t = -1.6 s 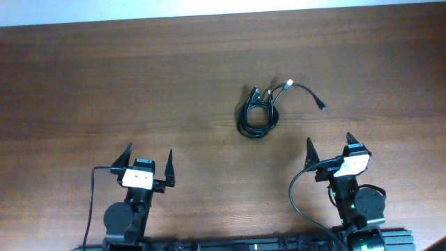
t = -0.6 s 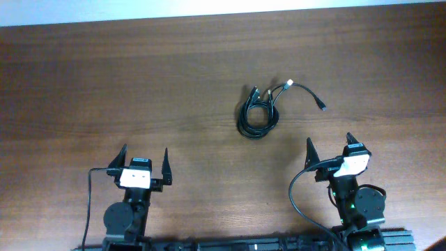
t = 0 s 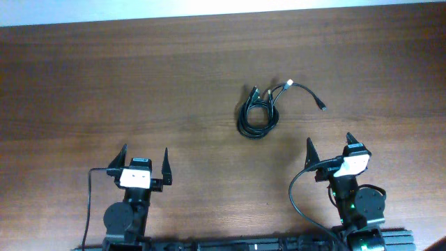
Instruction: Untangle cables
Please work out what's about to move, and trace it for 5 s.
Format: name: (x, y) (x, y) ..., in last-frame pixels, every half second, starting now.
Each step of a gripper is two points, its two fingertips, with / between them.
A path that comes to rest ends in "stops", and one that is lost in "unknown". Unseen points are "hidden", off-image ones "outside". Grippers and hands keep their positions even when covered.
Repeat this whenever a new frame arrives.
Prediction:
robot's left gripper: (128, 145)/(166, 149) (128, 145)/(166, 148) (129, 144)/(167, 146) (137, 132)/(172, 135) (149, 132)/(182, 135) (162, 112)/(193, 119) (181, 99)/(211, 107) (210, 113)/(237, 127) (223, 104)/(249, 120) (229, 106)/(254, 118) (233, 108)/(256, 114)

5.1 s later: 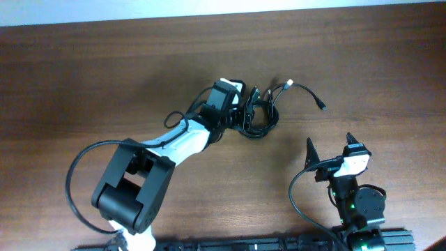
black cable with small plugs: (268, 112) (268, 114) (267, 117) (267, 120) (265, 124) (263, 128) (263, 132) (263, 133) (263, 134) (267, 131) (274, 125)
black cable with large plugs: (260, 115) (259, 117) (258, 120) (257, 122) (256, 125) (254, 128) (255, 132) (255, 134) (255, 135) (259, 130) (266, 122)
thin black cable: (258, 117) (256, 119) (255, 122) (253, 124) (252, 127) (251, 130) (251, 134) (251, 136) (251, 137) (250, 131) (248, 121)
robot's left gripper: (234, 110)/(254, 114) (244, 119)/(246, 119) (243, 119)/(243, 119) (242, 117)/(242, 117) (241, 118)/(241, 118) (235, 124)/(235, 124) (240, 129)/(240, 129) (239, 131)/(239, 131) (239, 131)/(239, 131) (229, 131)/(229, 131) (208, 112)/(208, 112)
robot's right gripper: (309, 139)/(346, 134) (310, 139)/(346, 134) (309, 139)/(346, 134) (309, 139)/(345, 134) (301, 146)/(333, 141) (284, 142)/(312, 140) (268, 145)/(278, 149) (273, 140)/(279, 143) (268, 144)/(269, 145) (274, 145)/(274, 145) (301, 132)/(301, 132)

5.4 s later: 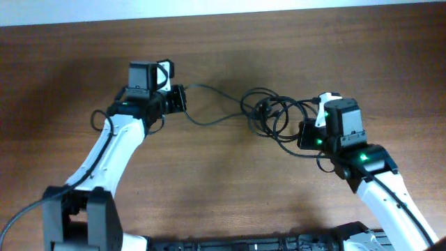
black cable with small plugs: (277, 118) (272, 118) (268, 118) (265, 120) (264, 122) (253, 113) (229, 107) (237, 122) (239, 126) (238, 126) (241, 121)
black cable with large plugs: (265, 114) (263, 114) (260, 115) (260, 118) (255, 120) (238, 111) (224, 107) (234, 123) (235, 127) (234, 128) (237, 122)
thin black cable: (240, 110) (245, 113) (250, 116) (255, 120) (248, 119) (225, 111) (218, 108) (225, 126) (222, 135) (220, 136) (225, 130)
robot's left gripper: (183, 95)/(183, 95) (221, 114)/(234, 116) (229, 115)/(241, 117) (244, 115)/(245, 115) (217, 111)/(217, 111) (184, 98)/(185, 98) (195, 99)/(195, 99) (201, 103)/(217, 113) (176, 102)/(198, 106) (187, 116)/(208, 118) (197, 123)/(210, 125)
robot's right gripper: (302, 125)/(302, 125) (280, 131)/(281, 131) (269, 120)/(270, 120) (274, 129)/(274, 129) (301, 146)/(301, 146) (309, 127)/(309, 127) (317, 116)/(329, 119) (305, 117)/(323, 121) (266, 115)/(283, 117) (240, 126)/(252, 125) (250, 115)/(250, 115)

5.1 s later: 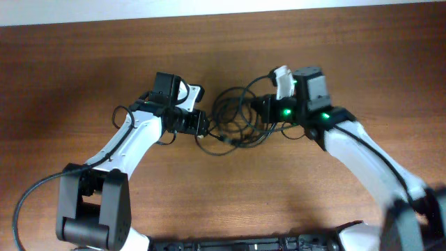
black cable with small plugs: (241, 119) (263, 119) (267, 124) (268, 125) (269, 124) (273, 122) (267, 121) (261, 122) (261, 122) (259, 122) (255, 123)
black cable with large plugs: (238, 121) (256, 119) (259, 120) (260, 121) (258, 121) (238, 114) (231, 115) (229, 117) (229, 116) (227, 116) (224, 116)
thin black cable: (226, 128) (244, 124) (246, 125) (248, 125) (248, 125) (242, 127) (240, 125) (240, 123) (240, 123) (236, 123) (225, 123)
robot's left gripper: (198, 123)/(209, 125) (199, 122)/(199, 122) (197, 108)/(217, 112) (219, 108)/(235, 114) (229, 119)/(230, 120) (155, 97)/(156, 97) (144, 98)/(145, 98) (156, 100)/(177, 97) (211, 115)/(229, 118) (235, 146)/(249, 142) (228, 138)/(228, 138)
robot's right gripper: (252, 104)/(252, 104) (274, 113)/(274, 113) (286, 131)/(286, 131) (292, 133)/(292, 133) (294, 134)/(294, 134) (349, 136)/(349, 136) (352, 137)/(355, 138) (301, 114)/(319, 117) (275, 116)/(294, 115) (288, 116)/(309, 118) (283, 119)/(312, 121)

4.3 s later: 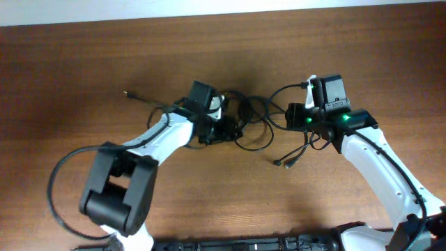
black cable with small plugs: (261, 122) (257, 123) (253, 124) (251, 124) (251, 124) (251, 124) (250, 124) (249, 124) (247, 123) (238, 117) (244, 126)
black cable with large plugs: (229, 116) (225, 116) (222, 116) (220, 116) (220, 116) (220, 116) (220, 115) (220, 115) (227, 108) (228, 103) (239, 113)
thin black cable: (240, 123) (229, 123) (218, 123) (214, 132) (214, 132) (214, 132) (215, 132) (215, 132) (219, 122) (218, 110) (233, 114)
robot's left gripper: (228, 137)/(243, 134) (245, 139)/(245, 139) (190, 117)/(190, 117) (172, 105)/(188, 109) (214, 95)/(229, 99) (230, 110)/(248, 114) (234, 106)/(247, 109) (238, 109)/(243, 110) (246, 101)/(246, 101) (244, 81)/(244, 81) (250, 85)/(250, 85)
robot's right gripper: (287, 115)/(307, 116) (287, 119)/(311, 121) (274, 112)/(301, 113) (272, 114)/(299, 115) (277, 118)/(305, 119) (284, 120)/(313, 121) (287, 122)/(312, 123) (287, 123)/(312, 124) (287, 122)/(313, 124) (259, 119)/(280, 119) (249, 112)/(264, 107)

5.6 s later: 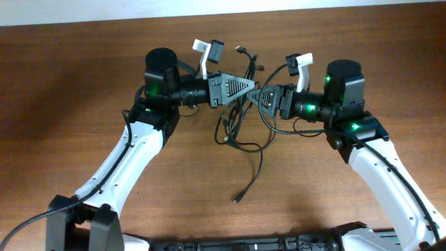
black cable with small plugs: (247, 122) (249, 117) (247, 115) (239, 113) (321, 110) (379, 108) (378, 103) (383, 98) stops
black cable with large plugs: (241, 115) (240, 113) (230, 120) (199, 122) (200, 121) (207, 121) (209, 121) (209, 121) (211, 121) (217, 122) (224, 123)
thin black cable: (236, 114) (238, 110) (203, 139) (130, 128) (134, 125) (154, 126) (163, 127) (163, 127) (166, 126) (183, 130) (207, 135)
robot's left gripper: (253, 84)/(253, 84) (254, 80)/(254, 80) (206, 92)/(206, 92) (131, 98)/(131, 98) (132, 98)/(132, 98) (171, 99)/(171, 99) (179, 101)/(179, 101) (178, 101)/(178, 101) (178, 101)/(178, 101) (198, 96)/(209, 102) (160, 112)/(180, 111)
robot's right gripper: (249, 94)/(258, 93) (254, 94)/(255, 95) (306, 116)/(306, 116) (355, 111)/(355, 111) outside outside (390, 87)/(406, 106) (323, 84)/(342, 92) (264, 108)/(285, 107) (238, 120)/(260, 114) (234, 120)/(255, 114)

